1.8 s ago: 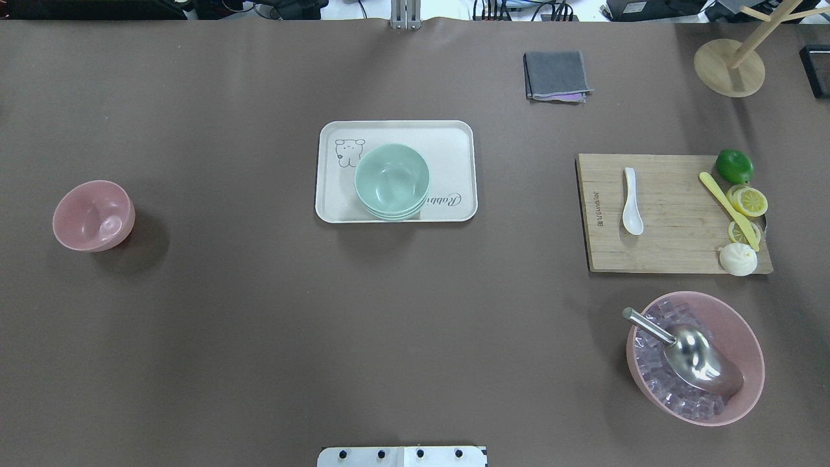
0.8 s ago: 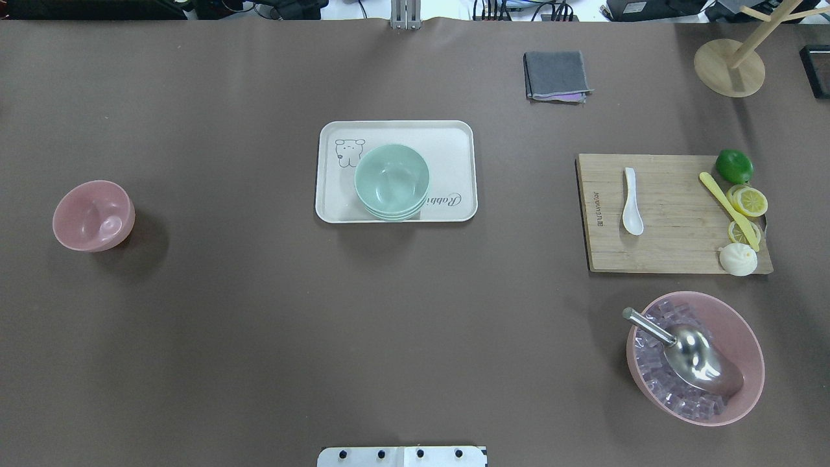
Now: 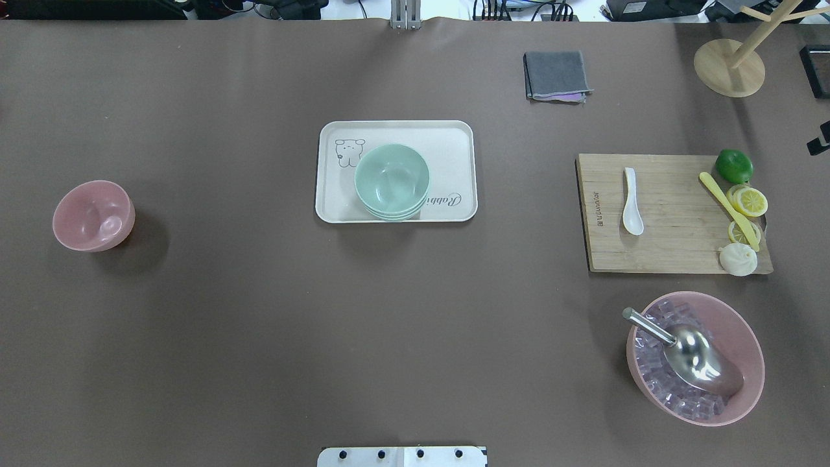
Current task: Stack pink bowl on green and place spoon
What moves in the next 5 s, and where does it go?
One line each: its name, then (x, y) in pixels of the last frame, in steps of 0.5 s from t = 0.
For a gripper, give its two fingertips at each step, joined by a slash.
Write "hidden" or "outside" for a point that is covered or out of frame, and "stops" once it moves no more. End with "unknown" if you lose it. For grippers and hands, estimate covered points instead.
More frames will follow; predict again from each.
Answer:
small pink bowl: (93, 217) (93, 217) (93, 217) (93, 217) (96, 217) (153, 182) (281, 128) (362, 151) (383, 165) (393, 175) (390, 175)
robot's left gripper: outside outside outside/(44, 188) (29, 206)/(65, 209) (53, 214)/(77, 217) (114, 188)/(116, 188) (242, 139)/(243, 138) (326, 158)/(328, 157) (362, 173)/(364, 172) (352, 164)/(376, 159) (332, 160)/(381, 150)
robot's right gripper: (811, 150)/outside (766, 158)/(816, 156) (740, 173)/(786, 170) (727, 178)/(769, 174) (720, 181)/(759, 176) (700, 179)/(735, 175) (647, 193)/(681, 188) (632, 197)/(665, 194) (624, 193)/(657, 190) (620, 193)/(652, 191) (624, 198)/(640, 197)

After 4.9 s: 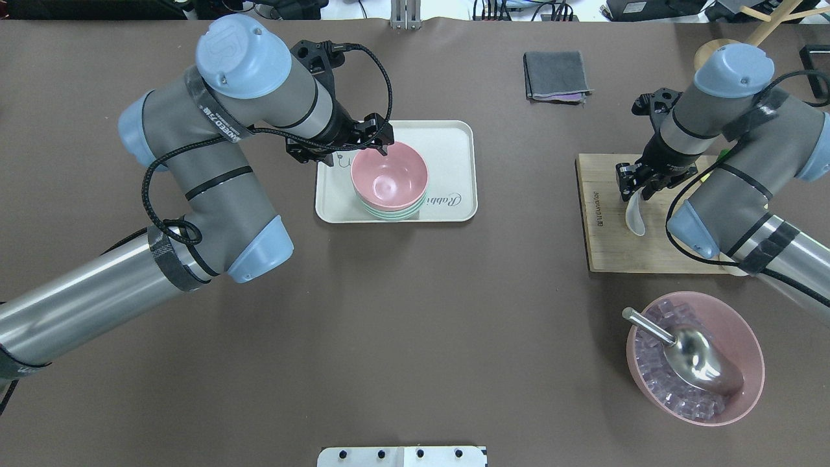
white ceramic spoon: (635, 210) (627, 196) (550, 173) (458, 155) (429, 160) (400, 165) stops
robot's left gripper: (334, 160)/(383, 150) (315, 161)/(364, 152) (210, 167)/(258, 170) (127, 169)/(174, 178) (99, 169)/(145, 180) (92, 163)/(139, 174) (39, 144)/(88, 153) outside/(49, 148) outside outside outside
robot's right gripper: (623, 197)/(644, 196) (621, 191)/(625, 191) (555, 150)/(559, 150) (440, 138)/(444, 140) (385, 138)/(388, 140) (393, 128)/(422, 147) (536, 90)/(577, 114) (706, 106)/(748, 116) outside outside outside

